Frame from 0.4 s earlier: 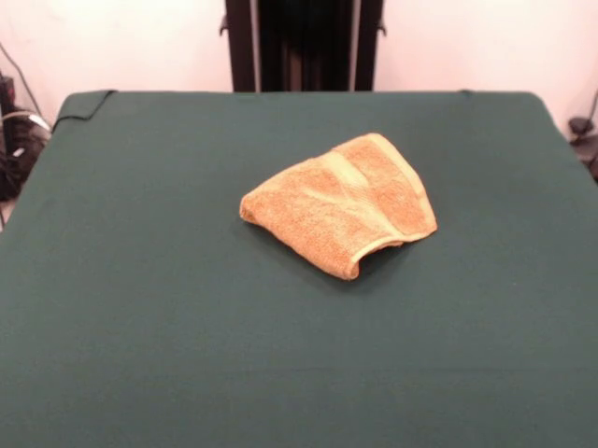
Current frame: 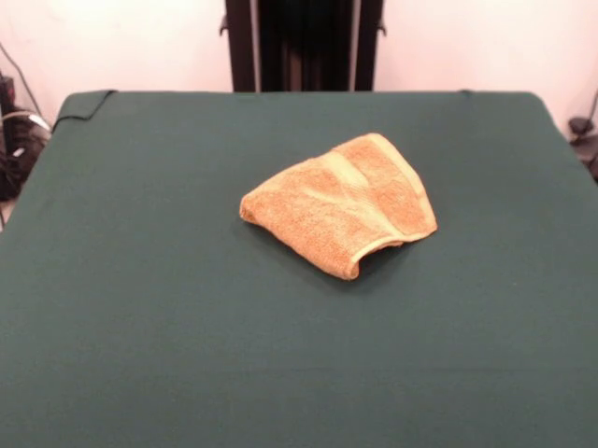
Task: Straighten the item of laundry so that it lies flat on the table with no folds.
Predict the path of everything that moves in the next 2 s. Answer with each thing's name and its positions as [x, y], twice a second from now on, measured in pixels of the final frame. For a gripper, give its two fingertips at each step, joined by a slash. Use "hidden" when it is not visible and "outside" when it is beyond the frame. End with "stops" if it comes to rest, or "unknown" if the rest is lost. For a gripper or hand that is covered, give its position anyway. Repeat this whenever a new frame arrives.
robot gripper: outside outside [396, 26]/[438, 20] [394, 45]/[434, 37] [393, 56]/[432, 48]

